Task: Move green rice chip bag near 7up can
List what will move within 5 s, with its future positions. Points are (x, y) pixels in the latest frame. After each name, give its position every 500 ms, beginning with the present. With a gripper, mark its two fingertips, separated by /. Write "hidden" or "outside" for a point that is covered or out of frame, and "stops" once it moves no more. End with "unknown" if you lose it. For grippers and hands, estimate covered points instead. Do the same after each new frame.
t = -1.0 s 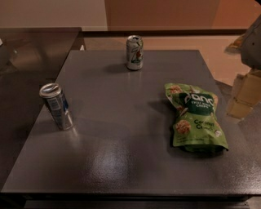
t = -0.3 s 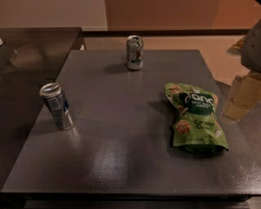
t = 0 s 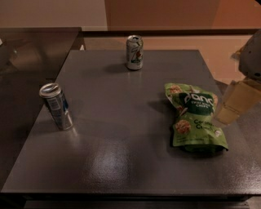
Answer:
green rice chip bag: (197, 118) (197, 118) (197, 118) (197, 118) (197, 118) (197, 118) (197, 115) (197, 110) (197, 106) (193, 92) (190, 79)
robot gripper: (217, 126)/(218, 112) (202, 126)/(208, 113) (188, 125)/(201, 114) (179, 125)/(204, 113) (175, 125)/(209, 114) (175, 129)/(211, 118) (179, 127)/(209, 117) (183, 123)/(204, 115) (188, 119)/(199, 113) (186, 104)/(196, 99) (184, 90)/(194, 85)

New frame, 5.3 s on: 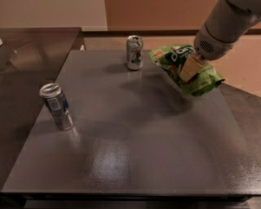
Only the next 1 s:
green rice chip bag: (187, 70) (182, 68) (176, 69)
robot gripper: (183, 80)/(192, 76) (179, 78)/(187, 74) (173, 78)/(181, 74)

